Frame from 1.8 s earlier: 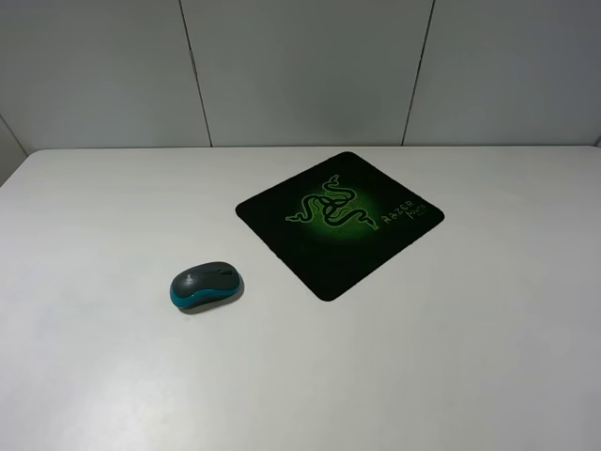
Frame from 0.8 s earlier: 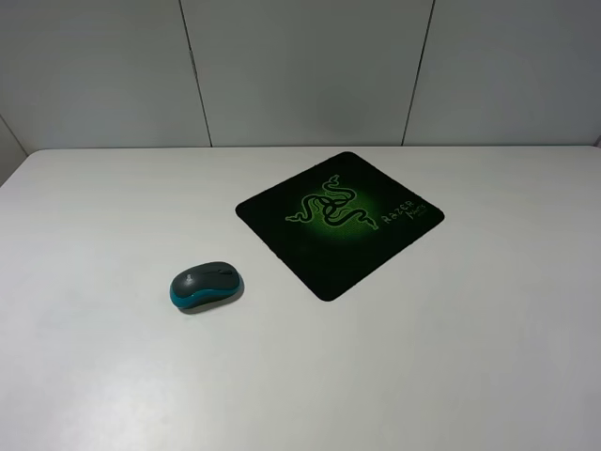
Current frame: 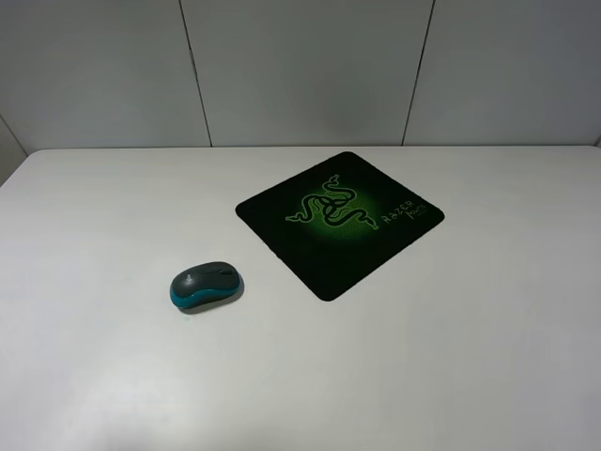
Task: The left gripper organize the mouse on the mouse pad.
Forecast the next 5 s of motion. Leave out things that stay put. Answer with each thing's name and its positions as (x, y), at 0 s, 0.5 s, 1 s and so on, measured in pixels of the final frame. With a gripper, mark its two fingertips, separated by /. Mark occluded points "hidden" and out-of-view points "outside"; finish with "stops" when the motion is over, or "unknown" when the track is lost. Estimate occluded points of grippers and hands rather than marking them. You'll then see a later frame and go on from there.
gray and teal computer mouse: (206, 285) (206, 285) (206, 285) (206, 285) (206, 285) (206, 286) (206, 286) (203, 282) (197, 262) (211, 211) (248, 164)
left gripper: outside (89, 280)/(62, 244) (151, 297)/(130, 258) (194, 309)/(173, 267) (213, 317)/(193, 272) (210, 315)/(194, 275) (208, 313)/(196, 277) (205, 310)/(193, 274) (202, 288)/(189, 253) (224, 232)/(204, 201) (264, 180)/(240, 153)

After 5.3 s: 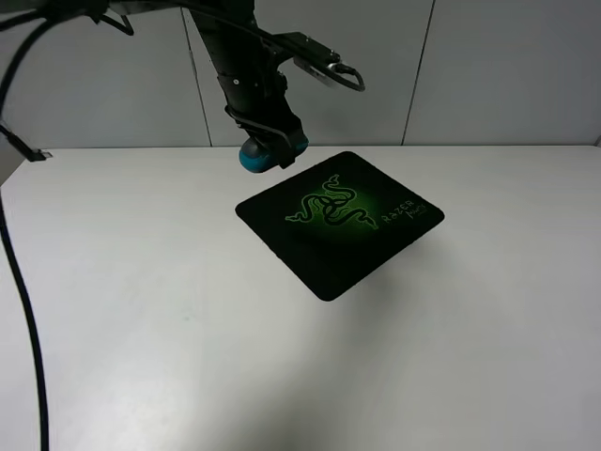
gray and teal computer mouse: (273, 152) (302, 194) (318, 207) (323, 212) stops
left gripper: (289, 165)/(266, 142) (318, 207)/(296, 183) (333, 219)/(311, 195) (339, 224)/(316, 200) (344, 224)/(314, 195) (349, 223)/(306, 189) (345, 223)/(298, 182) (341, 202)/(295, 160) (336, 167)/(289, 128) (298, 138)/(234, 98) (186, 192)/(117, 155)

